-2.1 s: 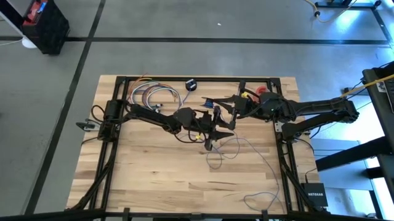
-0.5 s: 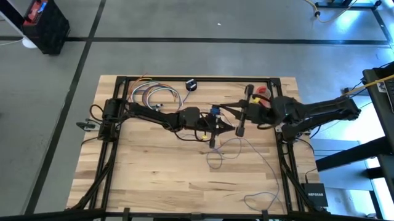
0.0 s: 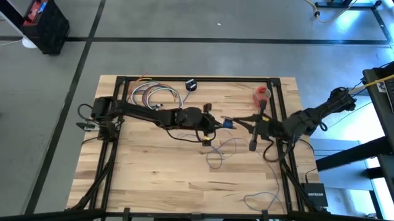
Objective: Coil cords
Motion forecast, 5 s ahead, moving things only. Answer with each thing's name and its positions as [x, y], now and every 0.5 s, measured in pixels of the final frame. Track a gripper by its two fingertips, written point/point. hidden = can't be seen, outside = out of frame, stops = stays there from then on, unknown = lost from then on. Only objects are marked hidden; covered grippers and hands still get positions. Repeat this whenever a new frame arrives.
black spool of blue wire: [228, 123] [229, 130] [223, 124] [216, 118] [209, 112] [211, 107] [214, 103] [214, 105] [213, 108] [215, 114] [217, 121]
robot's left gripper: [224, 125]/[224, 125] [208, 117]/[208, 117] [209, 122]/[209, 122] [216, 127]/[216, 127] [219, 126]/[219, 126] [221, 126]/[221, 126] [220, 126]/[220, 127] [228, 128]/[228, 135] [229, 127]/[229, 130] [220, 119]/[220, 119] [198, 112]/[198, 112]
robot's right gripper: [233, 120]/[234, 120] [234, 128]/[234, 128] [228, 121]/[228, 121] [215, 114]/[215, 114] [214, 109]/[214, 109] [220, 100]/[220, 99] [221, 100]/[221, 100] [220, 103]/[220, 103] [220, 104]/[220, 104] [221, 111]/[221, 111] [226, 124]/[226, 124]

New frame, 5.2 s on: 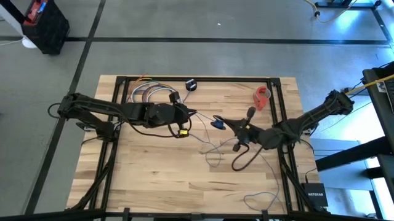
black spool of blue wire: [219, 124] [210, 116] [205, 110] [202, 106] [204, 104] [206, 102] [208, 100] [208, 102] [205, 104] [202, 106] [199, 108]
robot's left gripper: [197, 110]/[197, 110] [201, 115]/[201, 115] [210, 119]/[210, 119] [212, 119]/[212, 119] [209, 119]/[210, 123] [211, 122]/[211, 128] [216, 126]/[216, 132] [217, 128]/[217, 129] [202, 114]/[202, 115] [192, 112]/[192, 112] [200, 124]/[200, 124]
robot's right gripper: [224, 121]/[224, 121] [215, 111]/[215, 111] [208, 107]/[208, 107] [208, 103]/[208, 103] [210, 98]/[210, 98] [215, 96]/[215, 95] [214, 97]/[214, 97] [213, 99]/[213, 99] [218, 115]/[218, 115] [218, 120]/[218, 120] [207, 105]/[207, 105]

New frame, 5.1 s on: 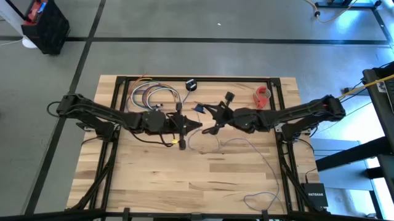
robot's left gripper: [203, 125]/[203, 125] [207, 123]/[207, 124] [207, 123]/[207, 123] [207, 123]/[207, 124] [204, 123]/[204, 124] [196, 128]/[196, 129] [186, 132]/[186, 133] [181, 129]/[183, 135] [194, 124]/[194, 133] [214, 131]/[213, 140] [208, 133]/[207, 142]
robot's right gripper: [204, 105]/[204, 105] [198, 108]/[198, 108] [206, 107]/[206, 107] [209, 104]/[209, 104] [212, 106]/[212, 106] [215, 103]/[215, 102] [216, 102]/[216, 102] [216, 101]/[216, 101] [211, 105]/[212, 104] [206, 108]/[206, 108] [206, 107]/[206, 107]

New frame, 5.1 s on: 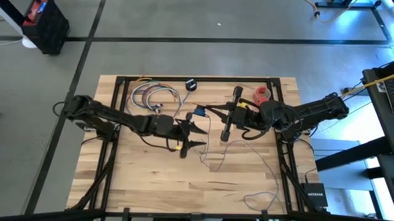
black spool of blue wire: [199, 110] [200, 112] [203, 118] [210, 124] [210, 123] [209, 126] [207, 118] [203, 116] [202, 113] [203, 110] [207, 109]
thin light blue wire: [239, 165] [239, 165] [238, 165] [235, 163] [233, 160] [233, 158] [236, 162] [238, 163] stops
robot's left gripper: [208, 135]/[207, 143] [213, 132]/[212, 140] [207, 129]/[207, 129] [194, 119]/[195, 119] [190, 112]/[190, 112] [186, 105]/[186, 105] [195, 119]/[195, 119] [210, 128]/[210, 128] [213, 127]/[213, 127] [212, 126]/[212, 126] [209, 125]/[209, 125]
robot's right gripper: [206, 107]/[206, 106] [206, 107]/[206, 107] [208, 113]/[209, 113] [215, 120]/[215, 120] [215, 120]/[215, 120] [214, 123]/[214, 122] [211, 113]/[211, 113] [207, 112]/[207, 112] [207, 110]/[207, 110] [207, 110]/[207, 109] [217, 105]/[217, 105]

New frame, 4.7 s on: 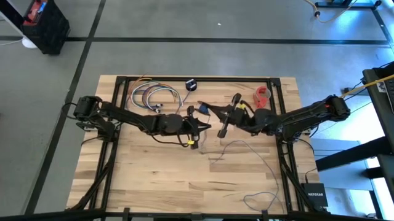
black spool of blue wire: [203, 109] [209, 109] [214, 109] [215, 109] [215, 110] [216, 109] [217, 105] [221, 100] [236, 87] [257, 67] [272, 53]
thin light blue wire: [239, 163] [239, 162] [239, 162] [241, 163] [243, 164] [241, 162] [239, 159] [236, 156] [231, 150] [233, 145] [235, 141]
robot's left gripper: [211, 126]/[211, 126] [208, 123]/[208, 123] [208, 125]/[208, 128] [209, 125]/[209, 132] [211, 138]/[210, 144] [210, 134]/[209, 140] [208, 139]/[208, 139] [178, 144]/[178, 144] [171, 146]/[171, 147] stops
robot's right gripper: [209, 106]/[209, 106] [222, 106]/[222, 105] [222, 107]/[222, 107] [222, 107]/[222, 107] [221, 107]/[222, 107] [221, 108]/[221, 107] [221, 108]/[221, 107] [226, 99]/[226, 99] [244, 85]/[244, 85] [265, 66]/[266, 66] [279, 52]/[279, 52]

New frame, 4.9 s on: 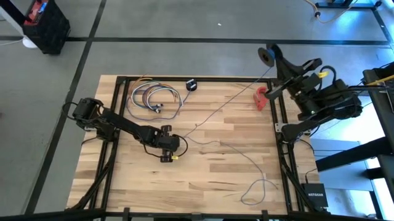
black spool of blue wire: [269, 55] [282, 45] [272, 50] [250, 64] [239, 73] [233, 77] [223, 97] [216, 111] [211, 120] [210, 122] [210, 123]
thin light blue wire: [235, 142] [237, 139] [234, 141] [228, 146] [226, 147] [228, 146] [229, 151] [230, 155] [230, 157] stops
robot's left gripper: [172, 146]/[172, 147] [172, 145]/[172, 146] [172, 141]/[172, 146] [171, 137]/[171, 143] [159, 141]/[160, 147] [181, 147]/[181, 153] [194, 133]/[193, 141] [203, 124]/[203, 133] [218, 131]/[217, 139] [221, 134]/[220, 142] [223, 134]/[222, 138]
robot's right gripper: [276, 55]/[276, 55] [291, 43]/[291, 43] [287, 45]/[287, 44] [258, 63]/[258, 62] [246, 72]/[247, 72] [240, 76]/[240, 76] [228, 96]/[228, 95] [220, 109]/[220, 109] [215, 118]/[215, 118] stops

